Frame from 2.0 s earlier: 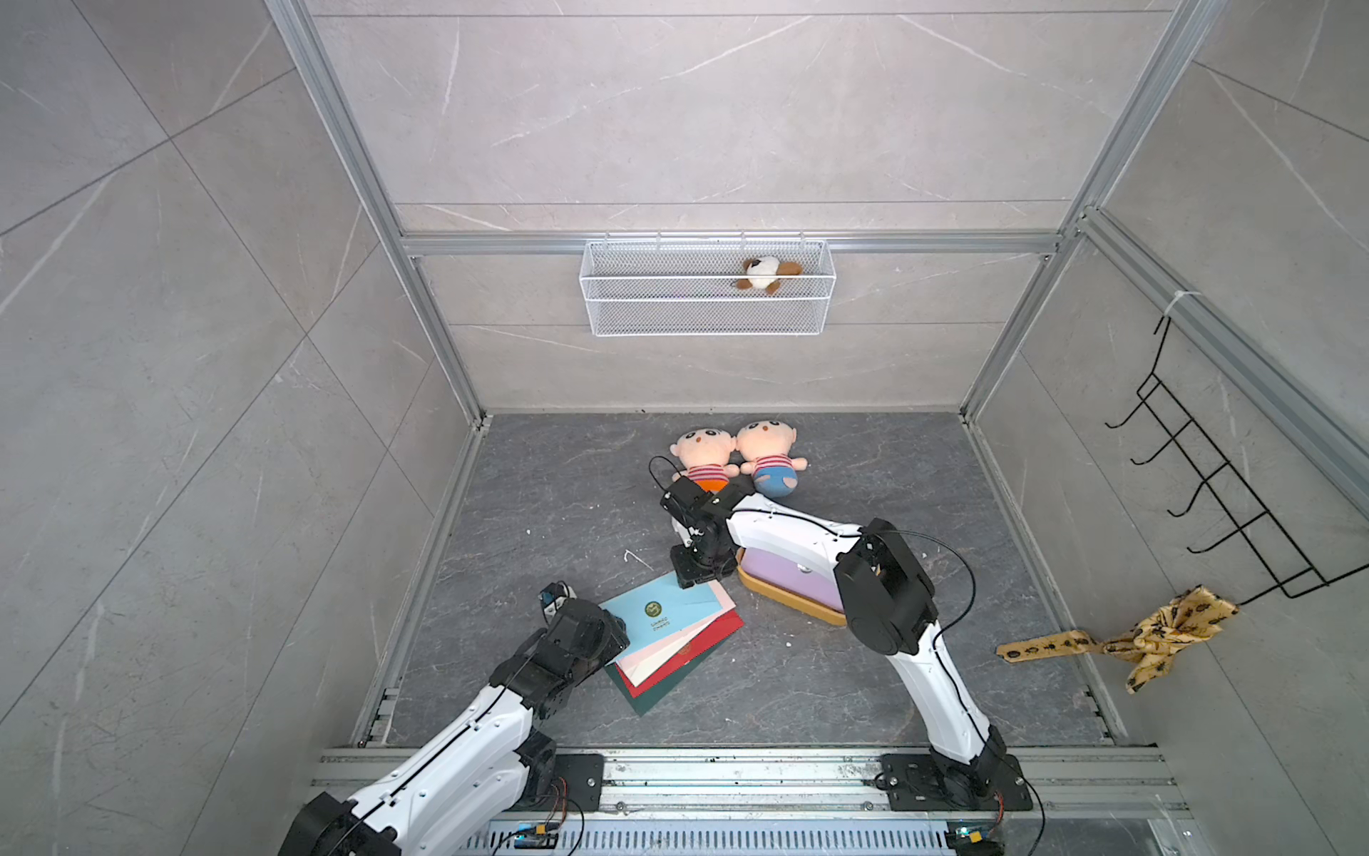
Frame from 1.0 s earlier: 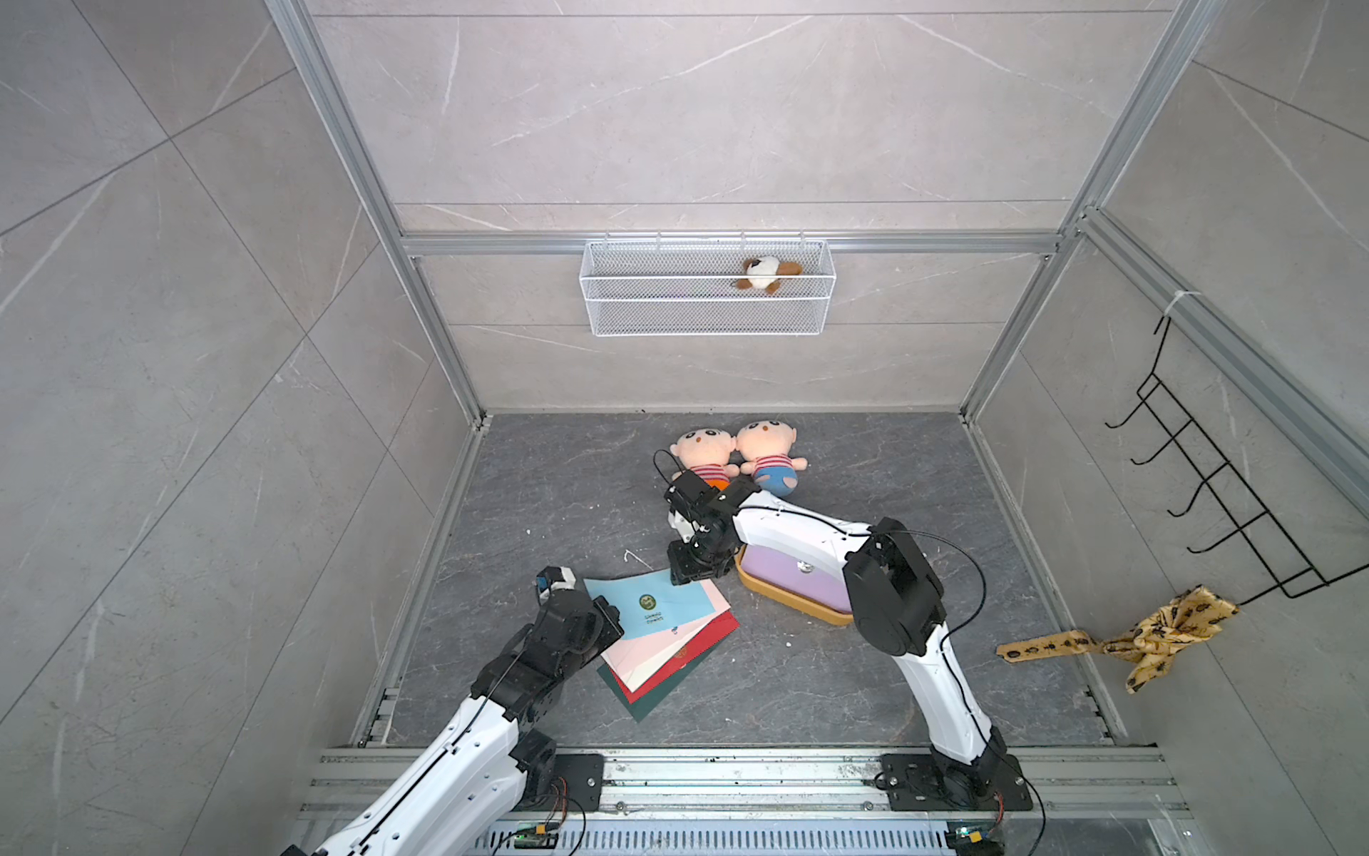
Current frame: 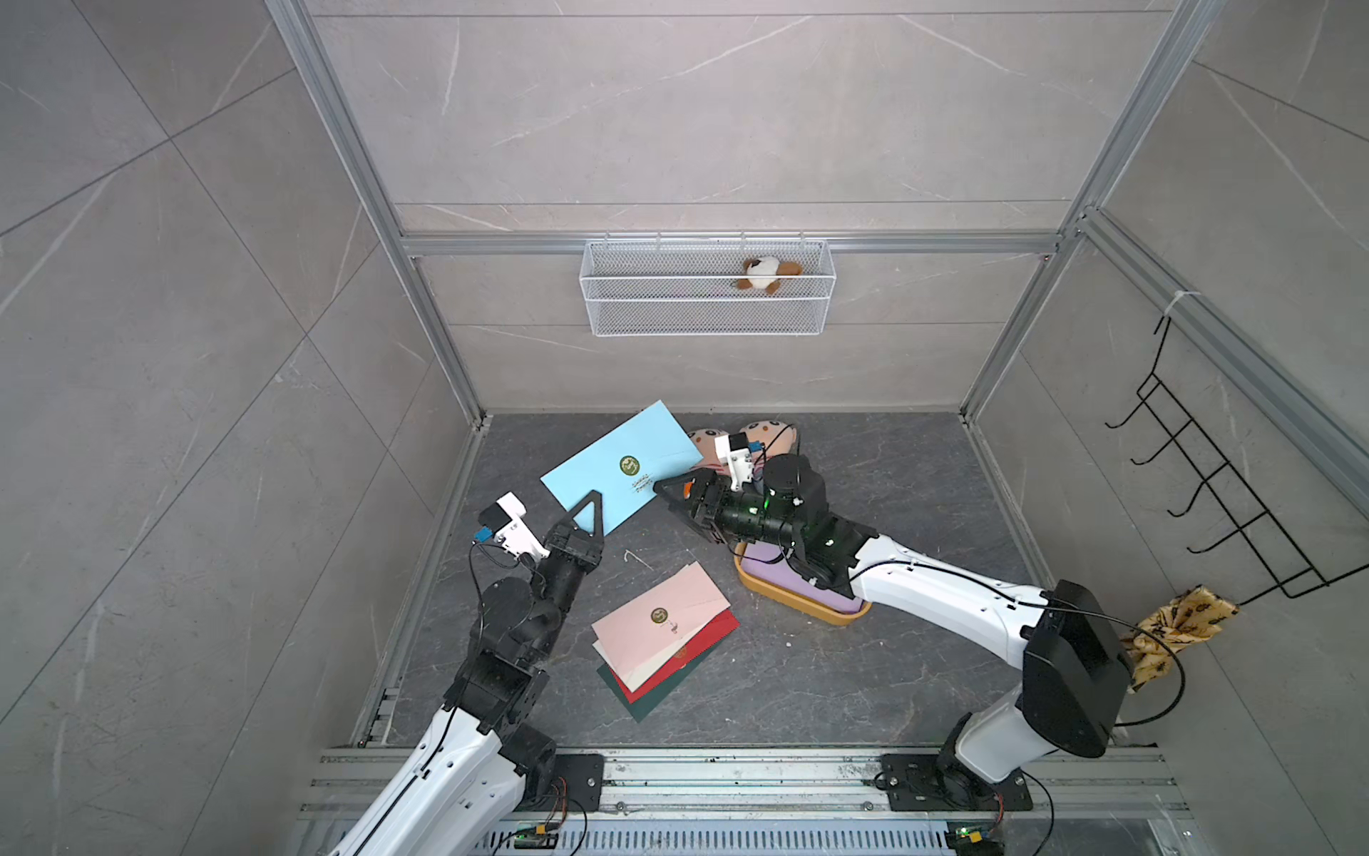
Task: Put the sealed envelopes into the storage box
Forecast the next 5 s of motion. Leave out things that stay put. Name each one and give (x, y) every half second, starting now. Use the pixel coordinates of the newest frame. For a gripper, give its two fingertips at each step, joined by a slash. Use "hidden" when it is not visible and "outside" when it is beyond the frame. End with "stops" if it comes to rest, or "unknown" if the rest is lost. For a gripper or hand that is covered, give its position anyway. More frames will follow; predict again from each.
light blue envelope: (625, 467) (620, 469) (637, 473) (744, 483) (803, 526) (814, 547) (807, 571) (808, 569) (804, 562) stops
robot's left gripper: (591, 498)/(591, 497) (588, 498)/(588, 498) (581, 529)/(586, 514) (560, 588)/(587, 565) (569, 591)/(599, 569) stops
robot's right gripper: (654, 487)/(669, 506) (629, 475)/(635, 489) (634, 475)/(634, 476) (751, 482)/(752, 482) (813, 523)/(813, 522) (821, 542)/(821, 541) (813, 560)/(817, 547) (811, 551)/(815, 538) (800, 538)/(800, 537) (794, 526)/(804, 506) (820, 469)/(862, 452)

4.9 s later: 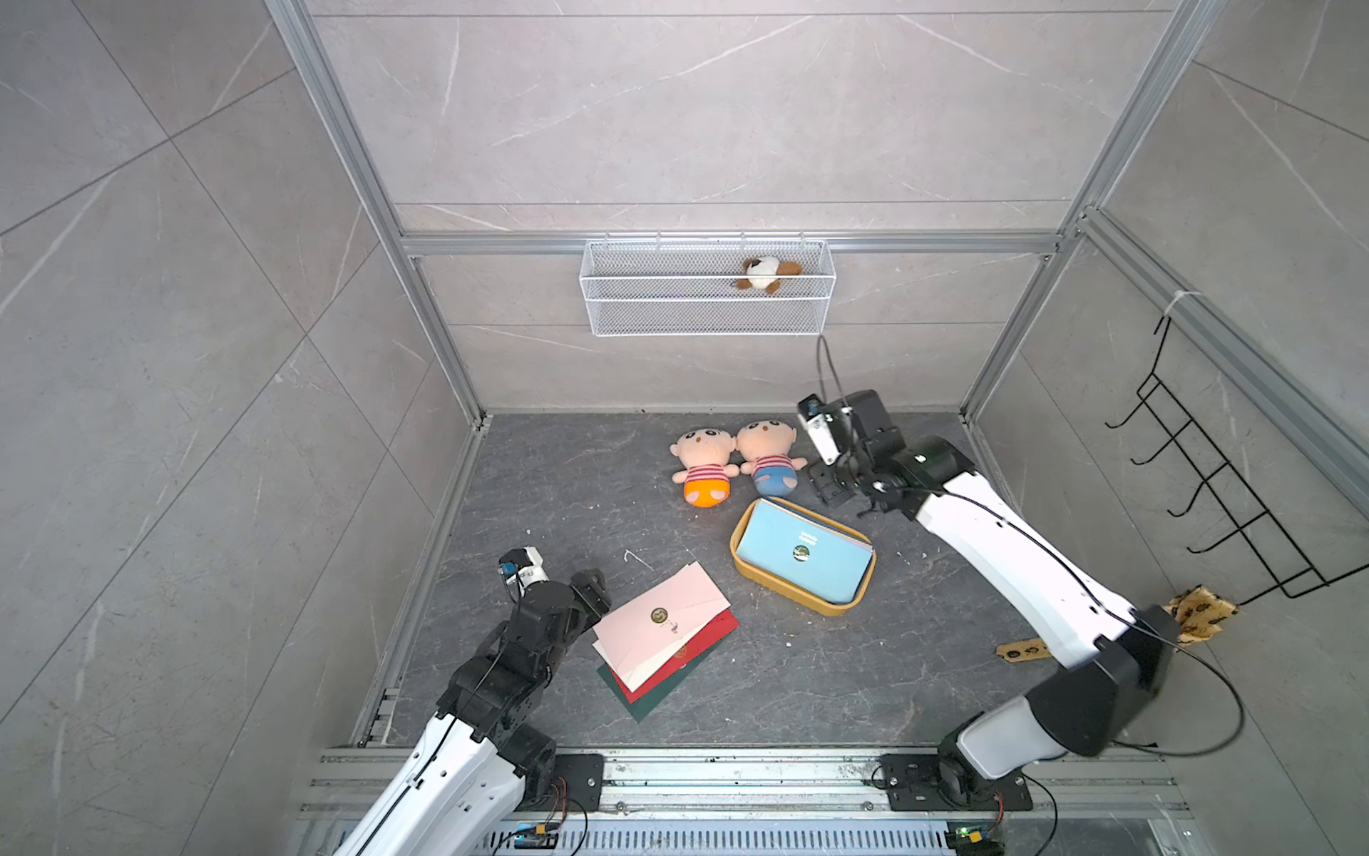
pink envelope: (661, 623) (661, 623) (661, 623) (661, 623) (656, 623) (648, 626) (641, 626) (639, 616) (650, 593) (668, 571) (681, 590)
robot's left gripper: (569, 597)/(599, 573) (574, 619)/(602, 594) (587, 642)/(612, 618) (591, 646)/(616, 622) (593, 648)/(617, 624) (591, 651)/(616, 626) (586, 652)/(611, 627) (586, 651)/(611, 626) (583, 599)/(611, 576) (628, 521)/(664, 535) (659, 569)/(666, 574)
robot's right gripper: (813, 476)/(848, 454) (783, 479)/(814, 474) (687, 574)/(715, 565) (689, 577)/(720, 567) (683, 594)/(713, 585) (671, 599)/(699, 591) (664, 595)/(690, 590) (658, 595)/(674, 594) (677, 556)/(678, 556) (699, 553)/(699, 552) (710, 571)/(710, 570)

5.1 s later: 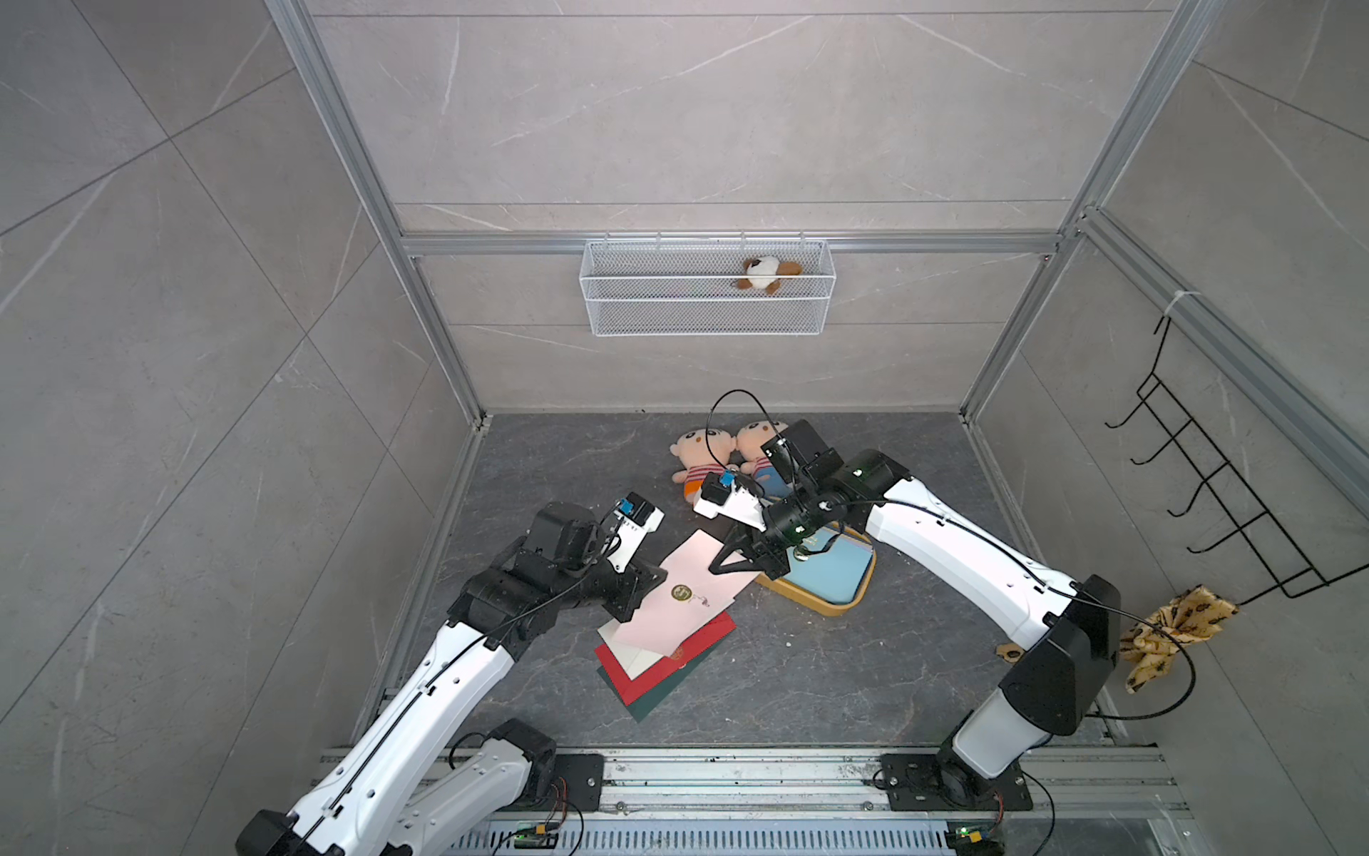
pink envelope: (682, 593) (676, 552) (672, 511) (673, 505) (736, 492) (812, 531) (806, 543) stops
robot's left gripper: (661, 572)/(663, 574) (654, 551)/(654, 551) (642, 524)/(642, 524) (639, 525)/(640, 525) (578, 566)/(608, 554) (571, 571)/(601, 559) (571, 574)/(602, 561) (573, 575)/(604, 561) (590, 630)/(617, 609) (597, 644)/(622, 622) (597, 651)/(622, 627)
robot's right gripper: (711, 570)/(711, 570) (736, 506)/(746, 487) (709, 516)/(714, 505) (690, 511)/(690, 510) (751, 481)/(752, 481) (818, 530)/(819, 529) (806, 537)/(806, 536) (796, 544)/(808, 527) (745, 536)/(763, 527) (688, 584)/(712, 573) (688, 582)/(717, 571)

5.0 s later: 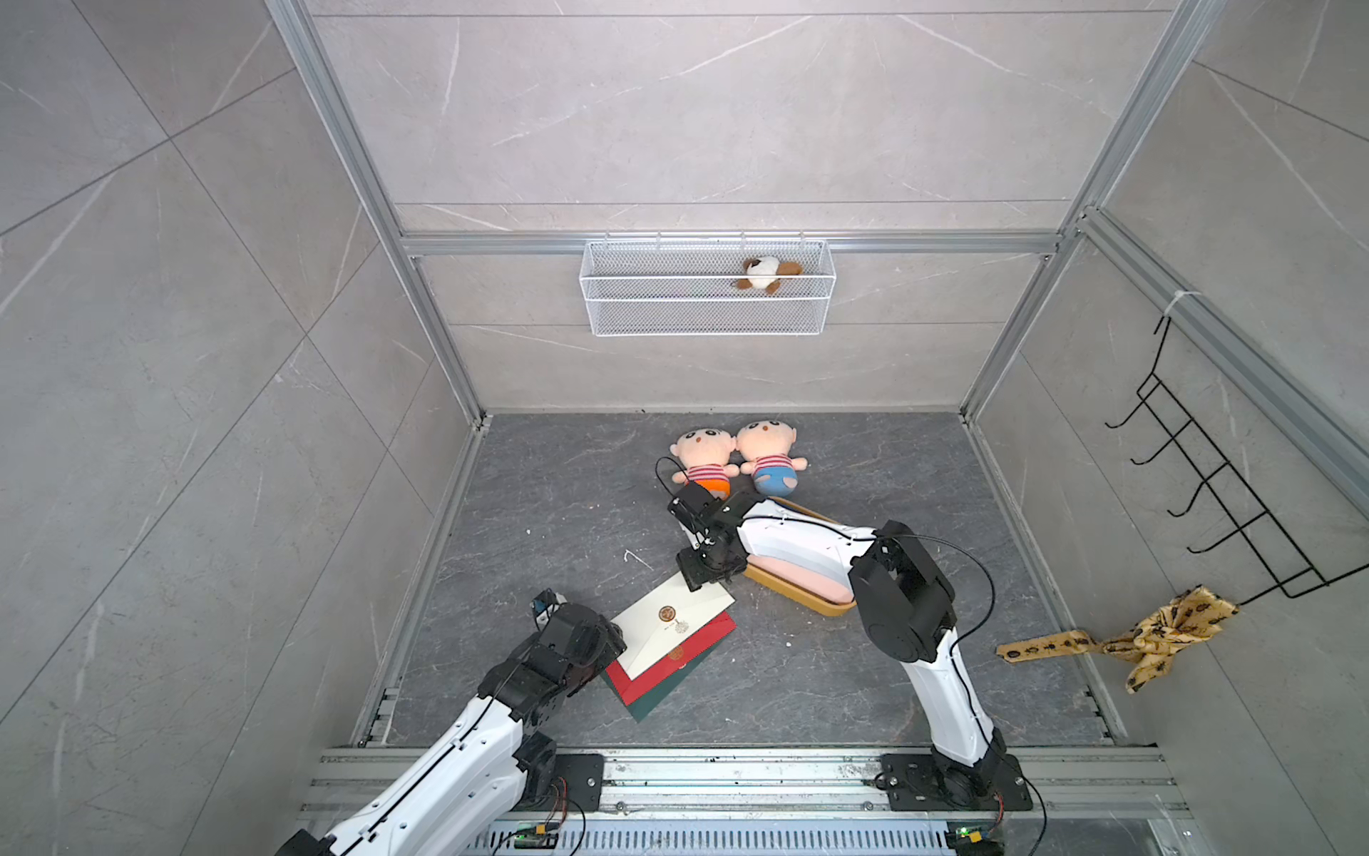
cream envelope: (665, 621) (660, 622) (652, 626) (651, 624) (652, 622) (643, 611) (626, 590) (618, 511) (606, 475) stops
robot's left gripper: (598, 651)/(622, 627) (598, 653)/(622, 629) (598, 652)/(622, 628) (598, 652)/(617, 633) (599, 643)/(615, 627) (610, 618)/(616, 612) (608, 584)/(608, 584) (586, 508)/(586, 508) (574, 500)/(574, 500) stops
robot's right gripper: (689, 582)/(717, 570) (678, 590)/(705, 581) (668, 582)/(694, 575) (667, 579)/(692, 572) (668, 585)/(693, 578) (666, 586)/(691, 579) (672, 543)/(700, 540) (663, 505)/(684, 515) (637, 482)/(647, 497) (654, 500)/(664, 517) (640, 484)/(645, 499)

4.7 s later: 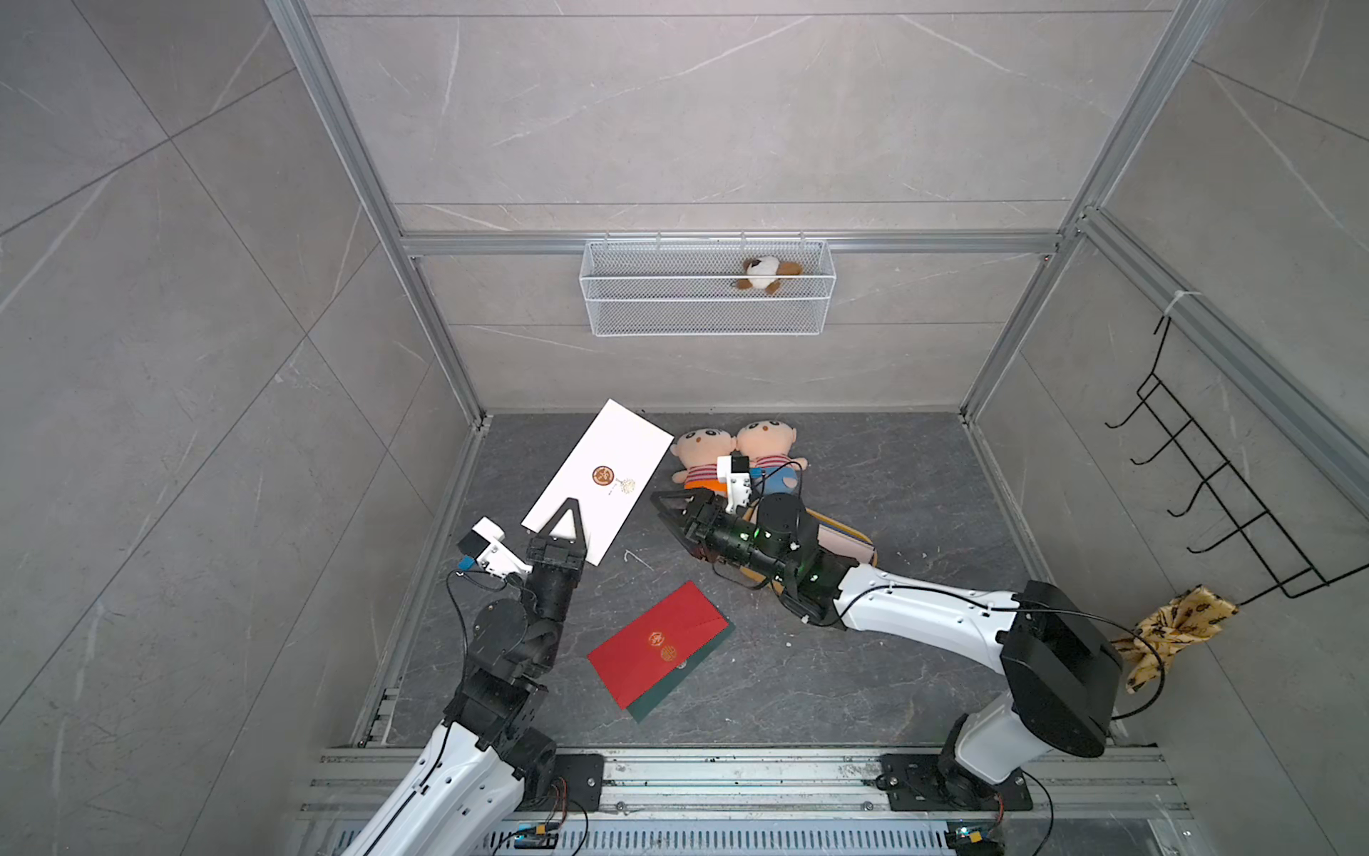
cream envelope: (599, 481) (602, 485) (605, 488) (618, 483) (673, 457) (742, 480) (795, 522) (802, 546) stops
robot's left gripper: (569, 505)/(569, 505) (572, 505)/(572, 505) (576, 508)/(576, 508) (579, 521)/(580, 509) (587, 546)/(597, 523) (587, 594)/(609, 567) (584, 605)/(608, 578) stops
robot's right gripper: (651, 497)/(659, 513) (632, 484)/(638, 497) (622, 487)/(624, 491) (625, 497)/(626, 498) (691, 451)/(691, 451) (757, 490)/(758, 490) (805, 520)/(805, 519) (805, 538)/(806, 537) (804, 541)/(805, 540) (811, 543)/(811, 543) (809, 553)/(819, 533)

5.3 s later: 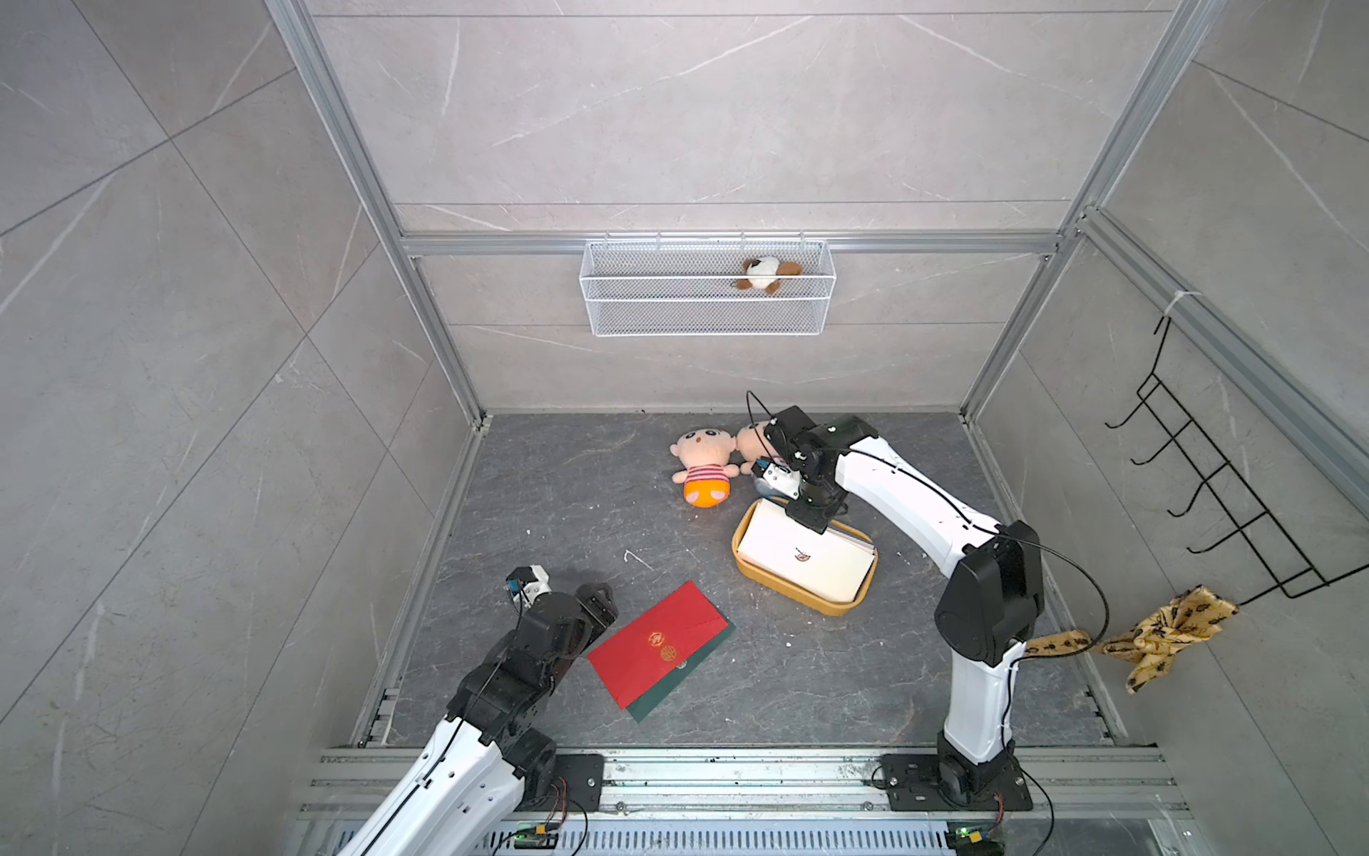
robot's left gripper: (582, 614)/(609, 587) (589, 645)/(616, 617) (594, 658)/(618, 628) (598, 657)/(622, 628) (599, 657)/(619, 632) (617, 601)/(642, 586) (636, 604)/(658, 592) (641, 612)/(661, 601) stops
robot's right gripper: (811, 525)/(825, 503) (739, 523)/(760, 515) (684, 608)/(706, 601) (695, 615)/(718, 608) (706, 616)/(731, 613) (693, 636)/(718, 643) (695, 646)/(719, 657) (687, 629)/(709, 641) (683, 620)/(704, 630) (677, 608)/(698, 620) (674, 597)/(691, 610)

